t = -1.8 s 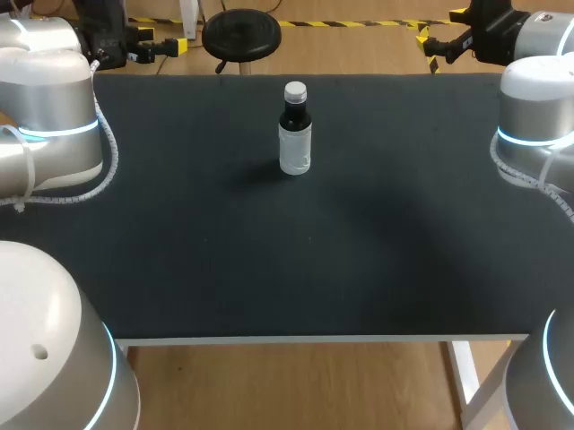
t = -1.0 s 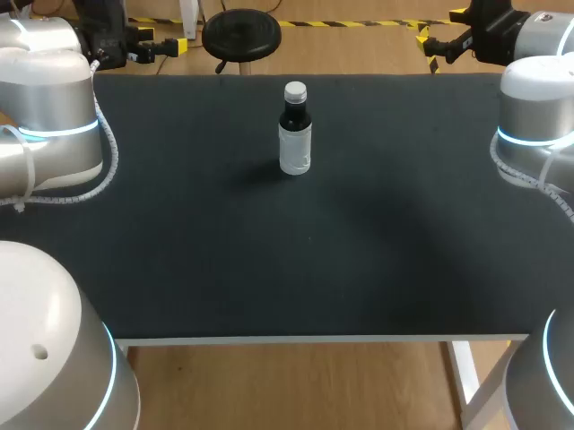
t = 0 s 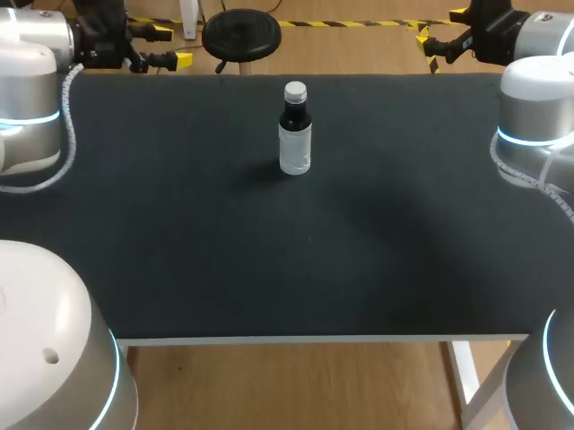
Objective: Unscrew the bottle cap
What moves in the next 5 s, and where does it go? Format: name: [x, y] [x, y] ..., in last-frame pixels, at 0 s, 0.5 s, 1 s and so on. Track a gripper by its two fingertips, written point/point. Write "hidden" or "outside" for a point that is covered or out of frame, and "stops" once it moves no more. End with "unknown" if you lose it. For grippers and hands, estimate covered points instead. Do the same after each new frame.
robot's left gripper: [174, 34]/[191, 55] [201, 51]/[204, 77] [232, 65]/[230, 91] [251, 78]/[246, 104] [267, 82]/[259, 107] [281, 80]/[271, 105] [295, 83]/[283, 108] [308, 86]/[295, 110] [315, 88]/[300, 112] [316, 88]/[302, 111] [311, 93]/[305, 104]

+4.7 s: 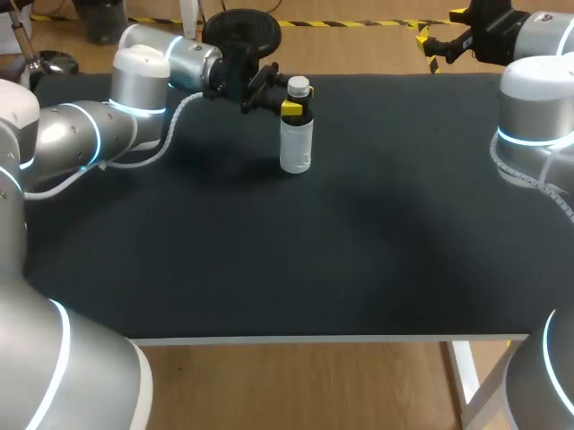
robot's right gripper: [417, 38]/[446, 15] [417, 38]/[446, 15] [417, 38]/[446, 15] [417, 38]/[446, 15] [417, 38]/[446, 15] [417, 38]/[446, 15] [417, 38]/[446, 15] [417, 38]/[446, 15] [417, 38]/[446, 15] [387, 37]/[414, 16] [334, 56]/[360, 34]

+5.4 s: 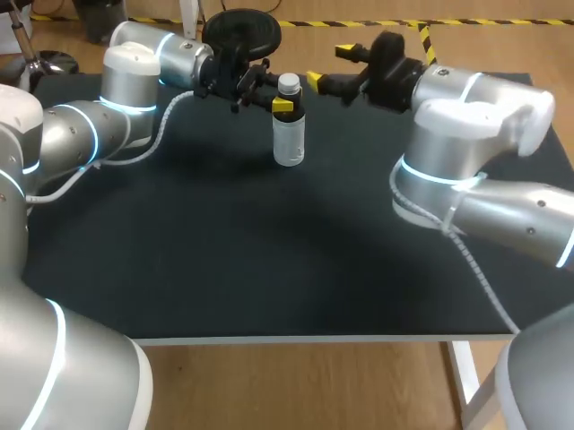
white bottle cap: [289, 83] [289, 83] [289, 83] [289, 83] [289, 83] [288, 84] [288, 84] [288, 84] [288, 84] [293, 80] [311, 76]
robot's right gripper: [306, 74]/[331, 51] [286, 84]/[309, 61] [272, 91]/[293, 67] [271, 89]/[291, 66] [270, 89]/[290, 67] [274, 82]/[284, 70] [275, 81]/[284, 71] [275, 83]/[281, 72] [278, 84]/[278, 74] [281, 83]/[276, 73] [294, 66]/[286, 56]

